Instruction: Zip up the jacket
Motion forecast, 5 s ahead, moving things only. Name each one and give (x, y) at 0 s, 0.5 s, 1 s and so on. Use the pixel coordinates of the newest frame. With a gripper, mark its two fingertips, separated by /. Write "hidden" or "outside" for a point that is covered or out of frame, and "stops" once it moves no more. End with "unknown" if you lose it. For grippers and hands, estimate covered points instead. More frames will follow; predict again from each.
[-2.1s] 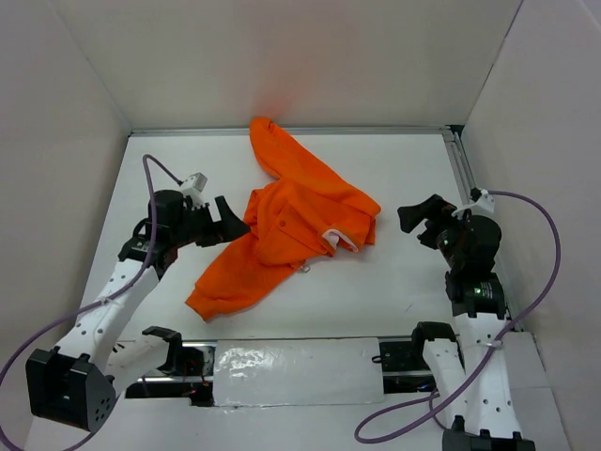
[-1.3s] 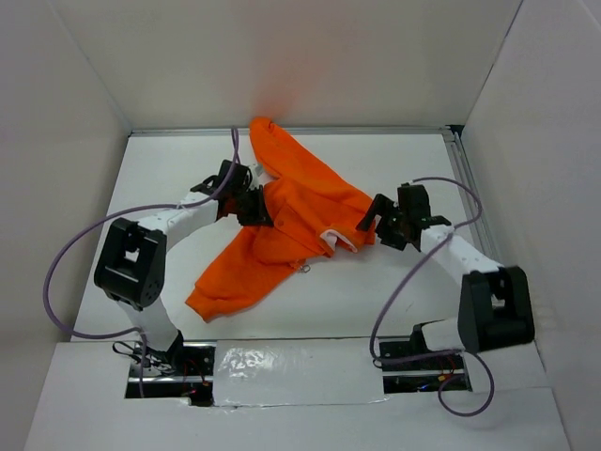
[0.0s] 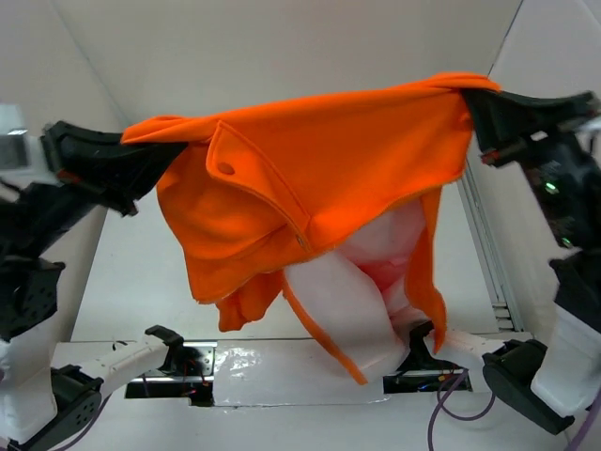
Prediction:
orange jacket with pale pink lining: (315, 202) (312, 230) (316, 244) (319, 244) (327, 236) (341, 199) (337, 200) (327, 201) (310, 202) (307, 201) (304, 200)
robot's left gripper: (186, 127)/(186, 127) (215, 175)/(240, 164) (230, 193)/(253, 186) (272, 223)/(294, 222) (284, 230)/(305, 230) (278, 225)/(300, 224) (279, 158)/(300, 158) (267, 192)/(284, 186) (238, 208)/(257, 197) (233, 214)/(253, 204) (234, 219)/(253, 208)
robot's right gripper: (462, 77)/(462, 77) (332, 147)/(359, 151) (348, 218)/(376, 227) (365, 251)/(383, 258) (409, 172)/(410, 173) (395, 118)/(416, 131) (368, 168)/(396, 182) (335, 199)/(361, 209) (319, 177)/(345, 186) (424, 179)/(446, 201) (425, 207)/(437, 220)

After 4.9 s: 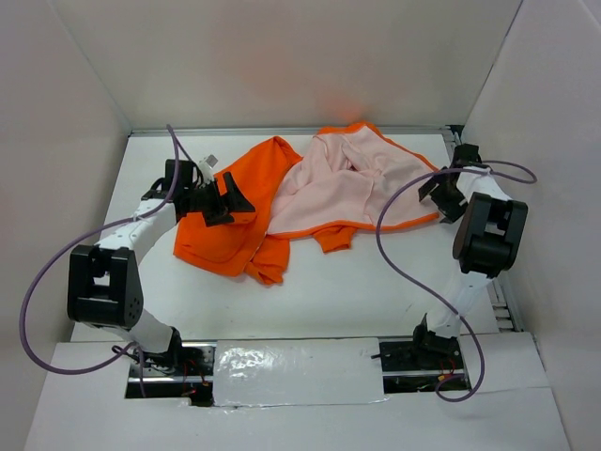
orange jacket with pale pink lining: (304, 200) (302, 200) (282, 203) (282, 205) (282, 205) (280, 207) (272, 215) (281, 213) (297, 212) (308, 212) (308, 212)
robot's left gripper: (234, 219)/(253, 209) (231, 216)/(251, 205) (219, 227)/(239, 212) (220, 233)/(239, 218) (221, 236)/(240, 221) (216, 238)/(235, 222) (214, 240)/(233, 223) (214, 241)/(233, 224) (229, 245)/(247, 229) (236, 233)/(255, 220) (237, 235)/(257, 224)
robot's right gripper: (423, 202)/(442, 221) (436, 190)/(436, 190) (312, 269)/(324, 257) (309, 247)/(340, 242) (294, 246)/(320, 249) (256, 252)/(282, 245) (262, 265)/(290, 255) (294, 251)/(323, 254) (359, 214)/(386, 224) (329, 223)/(359, 226) (329, 253)/(349, 257)

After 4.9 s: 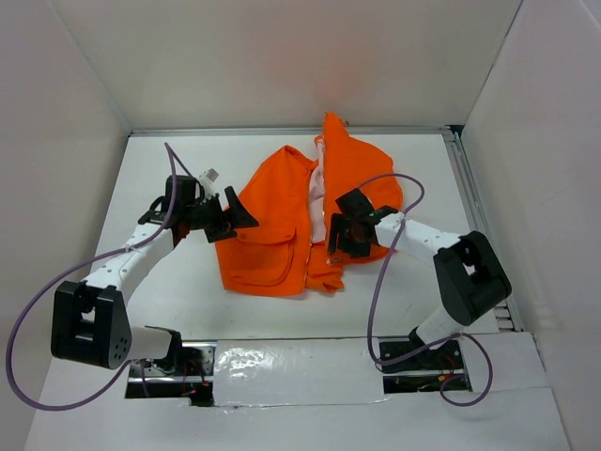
robot's left gripper: (237, 233)/(257, 223) (236, 236)/(257, 225) (237, 235)/(257, 225) (282, 221)/(297, 219) (324, 226)/(341, 224) (340, 224)/(340, 224) (346, 209)/(346, 209) (353, 215)/(353, 215) stops
robot's right gripper: (330, 253)/(351, 256) (326, 254)/(343, 258) (337, 247)/(338, 247) (334, 248)/(336, 248) (329, 250)/(330, 249) (327, 250)/(333, 249) (325, 279)/(345, 276) (322, 257)/(347, 259) (320, 241)/(342, 248) (327, 243)/(330, 244) (329, 248)/(330, 248)

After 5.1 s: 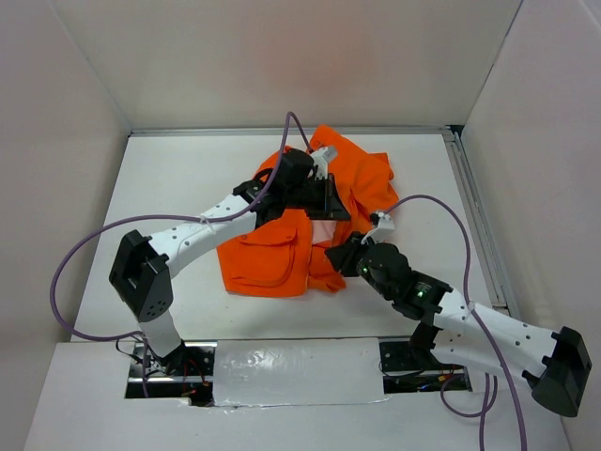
robot's left gripper: (349, 216)/(349, 216) (349, 216)/(349, 216) (349, 216)/(349, 216) (349, 217)/(349, 217) (318, 232)/(342, 235) (276, 285)/(304, 286) (283, 282)/(307, 283) (284, 283)/(312, 285) (291, 287)/(302, 287) (297, 295)/(297, 295) (286, 297)/(301, 298)
robot's right gripper: (326, 250)/(331, 250) (321, 254)/(333, 254) (326, 252)/(335, 252) (330, 254)/(331, 254) (347, 250)/(347, 250) (345, 267)/(345, 267) (345, 268)/(345, 268) (346, 269)/(346, 269) (349, 268)/(349, 268) (338, 276)/(338, 276) (329, 275)/(329, 275)

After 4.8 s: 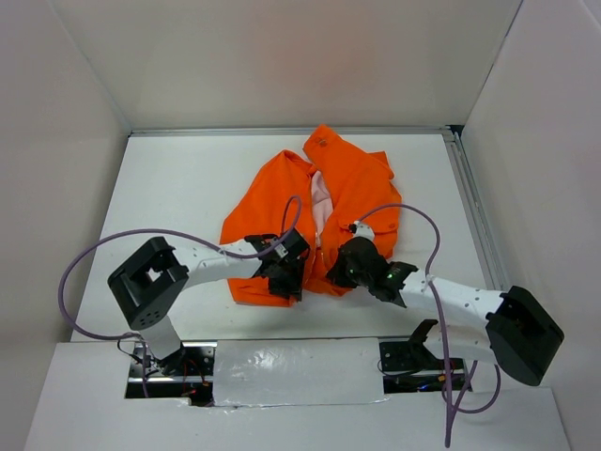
robot's left gripper: (288, 297)/(301, 298) (287, 298)/(300, 299) (289, 299)/(304, 301) (290, 294)/(303, 295) (298, 295)/(298, 296) (307, 266)/(307, 266) (313, 225)/(313, 225) (311, 222)/(311, 222) (311, 226)/(311, 226) stops
robot's right gripper: (329, 275)/(329, 275) (329, 276)/(329, 276) (329, 276)/(329, 276) (329, 276)/(329, 276) (329, 275)/(329, 275) (334, 255)/(334, 255) (324, 252)/(324, 252) (322, 243)/(322, 243) (321, 239)/(321, 239) (320, 241)/(320, 241) (318, 246)/(318, 246)

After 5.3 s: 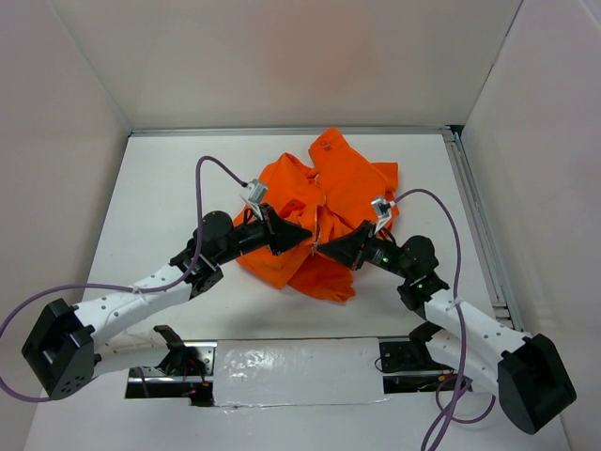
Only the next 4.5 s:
robot's left gripper: (311, 231)/(311, 231) (311, 232)/(311, 232) (311, 233)/(311, 234) (309, 232)/(309, 232) (310, 231)/(310, 231) (310, 231)/(310, 231) (310, 231)/(311, 231) (309, 237)/(309, 237) (309, 244)/(309, 244) (309, 241)/(311, 245)

